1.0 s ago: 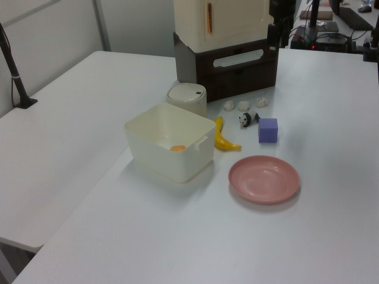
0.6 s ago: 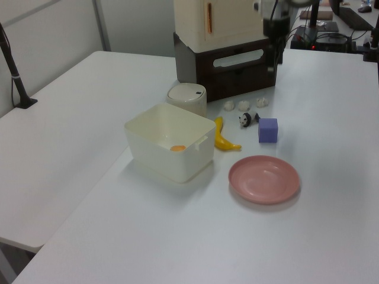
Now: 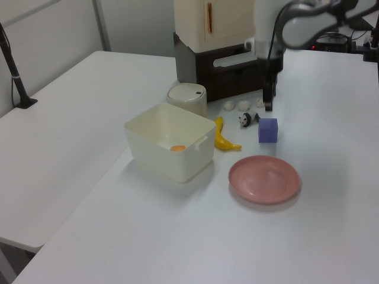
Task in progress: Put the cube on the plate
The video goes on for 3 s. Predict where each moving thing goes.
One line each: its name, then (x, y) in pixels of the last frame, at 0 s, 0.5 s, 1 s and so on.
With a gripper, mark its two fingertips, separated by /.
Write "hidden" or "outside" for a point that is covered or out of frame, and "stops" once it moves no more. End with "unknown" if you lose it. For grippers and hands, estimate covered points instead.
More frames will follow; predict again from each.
purple cube: (268, 130) (268, 130) (267, 130) (262, 140) (263, 167) (258, 177) (258, 177)
gripper: (273, 97)/(270, 111) (267, 123)/(266, 139) (266, 128)/(266, 138) (259, 138)/(257, 148) (264, 160)/(258, 176) (262, 129)/(252, 147) (267, 70)/(257, 84)

